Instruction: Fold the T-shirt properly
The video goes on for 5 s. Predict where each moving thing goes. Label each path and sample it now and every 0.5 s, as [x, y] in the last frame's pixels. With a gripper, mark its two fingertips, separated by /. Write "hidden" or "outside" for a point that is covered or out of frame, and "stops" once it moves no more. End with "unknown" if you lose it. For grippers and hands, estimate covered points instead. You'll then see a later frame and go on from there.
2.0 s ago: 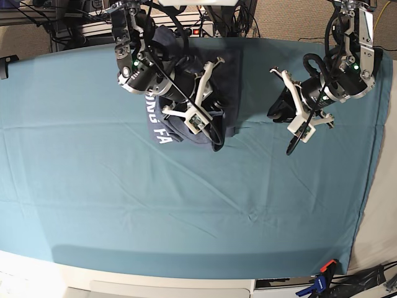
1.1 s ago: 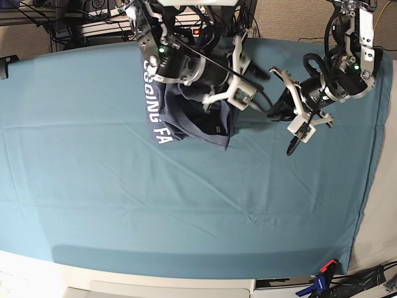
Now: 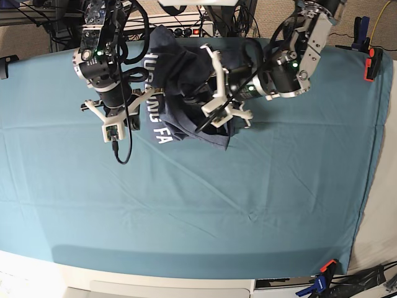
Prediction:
robot's left gripper: [190, 102]/[190, 101] [216, 138]/[215, 138] [241, 146]/[240, 146] [282, 120]/[281, 120] [278, 51]/[278, 50] [247, 35]/[247, 35] [227, 39]/[227, 38] [218, 41]/[217, 40] [217, 43]/[217, 42] [219, 46]/[218, 45] [224, 44]/[223, 44]
robot's right gripper: [139, 120]/[138, 120] [191, 81]/[191, 81] [212, 74]/[212, 74] [179, 139]/[178, 139] [134, 153]/[134, 153] [148, 160]/[148, 160] [150, 161]/[149, 161] [150, 161]/[149, 161] [149, 160]/[149, 160] [150, 159]/[149, 159] [140, 156]/[139, 156]

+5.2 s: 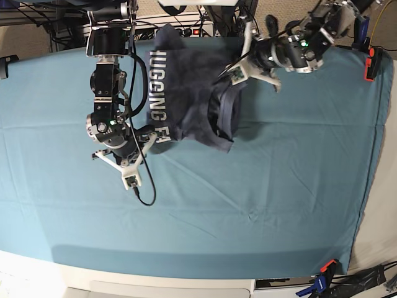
dark blue T-shirt with white lettering: [193, 94] [193, 94] [192, 95] [192, 96] [194, 106] [207, 118] [219, 123] [230, 127] [234, 129] stops
robot's left gripper: [234, 57]/[234, 57] [224, 45]/[224, 44] [215, 70]/[215, 70] [219, 72]/[219, 72] [227, 98]/[227, 98] [241, 151]/[241, 150] [219, 167]/[219, 167] [257, 196]/[257, 196] [262, 198]/[261, 198] [230, 168]/[229, 168] [240, 161]/[240, 161]
robot's right gripper: [139, 154]/[139, 154] [141, 154]/[140, 154] [141, 153]/[140, 153] [135, 141]/[135, 141] [142, 133]/[142, 133] [158, 124]/[157, 124] [200, 100]/[199, 100] [199, 100]/[199, 101] [160, 128]/[160, 128] [152, 141]/[152, 141] [152, 146]/[151, 146]

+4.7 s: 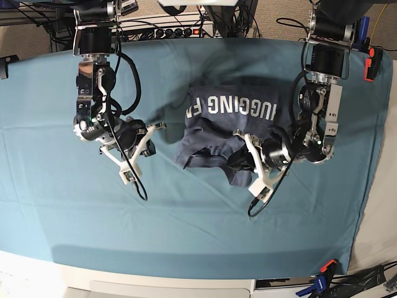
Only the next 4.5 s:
robot's left gripper: [231, 167]/[231, 167] [253, 168]/[253, 167] [287, 178]/[287, 178] [287, 173]/[286, 173] [280, 170]/[280, 170] [293, 158]/[293, 158] [348, 89]/[347, 88] outside outside [256, 2]/[255, 2]
robot's right gripper: [152, 144]/[151, 145] [151, 146]/[151, 146] [173, 149]/[173, 149] [214, 139]/[214, 139] [171, 153]/[171, 153] [70, 166]/[70, 166] [58, 63]/[58, 63] outside outside [147, 2]/[147, 2]

